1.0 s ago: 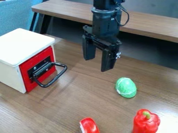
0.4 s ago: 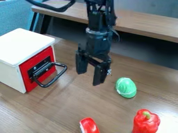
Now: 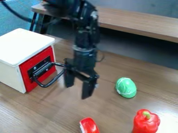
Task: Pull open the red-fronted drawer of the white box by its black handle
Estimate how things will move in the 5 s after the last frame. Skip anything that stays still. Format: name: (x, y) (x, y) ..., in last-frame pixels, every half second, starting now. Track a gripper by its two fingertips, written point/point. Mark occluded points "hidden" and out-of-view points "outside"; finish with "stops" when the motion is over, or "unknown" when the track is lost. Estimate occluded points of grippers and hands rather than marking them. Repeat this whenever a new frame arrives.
red-fronted drawer with black handle: (29, 65) (29, 65) (29, 65) (29, 65) (29, 65) (29, 65) (31, 66) (45, 71) (50, 73) (54, 76) (55, 76)
black robot gripper: (69, 86)/(86, 97) (57, 80)/(73, 90) (53, 75)/(69, 84) (49, 72)/(65, 81) (48, 76)/(64, 85) (52, 83)/(67, 90) (58, 87)/(74, 94) (75, 94)/(91, 103) (81, 96)/(96, 107) (85, 97)/(101, 108) (81, 86)/(98, 97)

